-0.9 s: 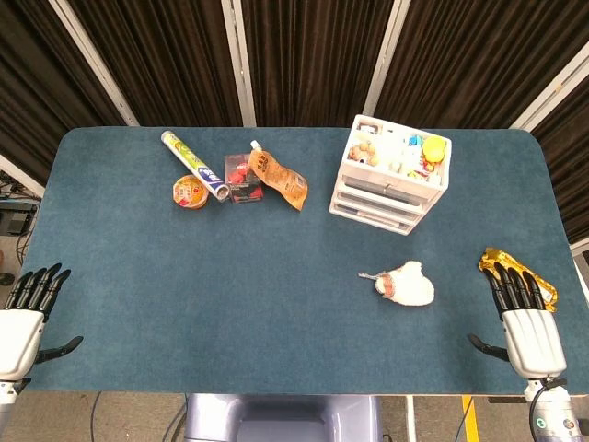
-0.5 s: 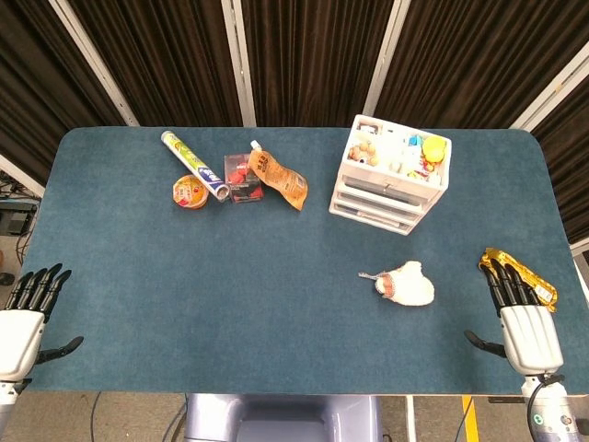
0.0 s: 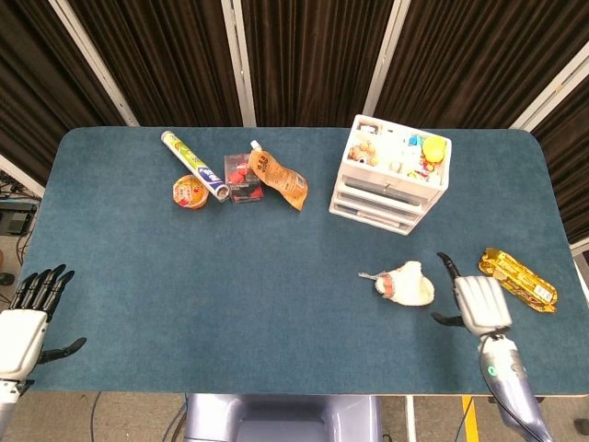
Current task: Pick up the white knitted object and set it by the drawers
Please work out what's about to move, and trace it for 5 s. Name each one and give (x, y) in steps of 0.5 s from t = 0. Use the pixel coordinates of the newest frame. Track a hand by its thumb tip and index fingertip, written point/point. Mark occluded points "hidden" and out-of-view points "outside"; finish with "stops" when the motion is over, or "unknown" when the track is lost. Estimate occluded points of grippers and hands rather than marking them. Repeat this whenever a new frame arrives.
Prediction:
white knitted mitt: (405, 285) (402, 285) (398, 283) (394, 266) (400, 242) (409, 230) (408, 226) (411, 224) (414, 224) stops
right robot hand: (432, 314)/(437, 253) (409, 309)/(412, 261) (398, 301)/(398, 267) (397, 286)/(397, 256) (401, 264)/(405, 234) (410, 255)/(413, 221) (411, 251)/(412, 218) (413, 249)/(414, 216) (415, 248)/(418, 215) stops

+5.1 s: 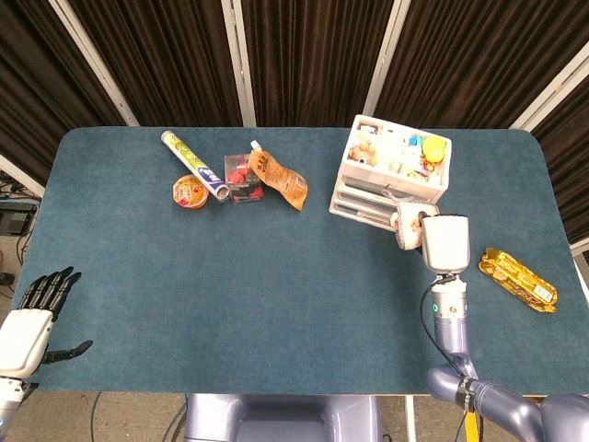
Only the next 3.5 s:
white knitted mitt: (416, 225) (421, 225) (418, 224) (417, 226) (415, 226) (413, 227) (407, 234) (384, 249)
right robot hand: (417, 249)/(420, 215) (422, 250)/(425, 216) (419, 248)/(421, 215) (418, 250)/(422, 217) (416, 251)/(419, 218) (414, 252)/(417, 219) (411, 256)/(414, 217) (404, 258)/(410, 201)

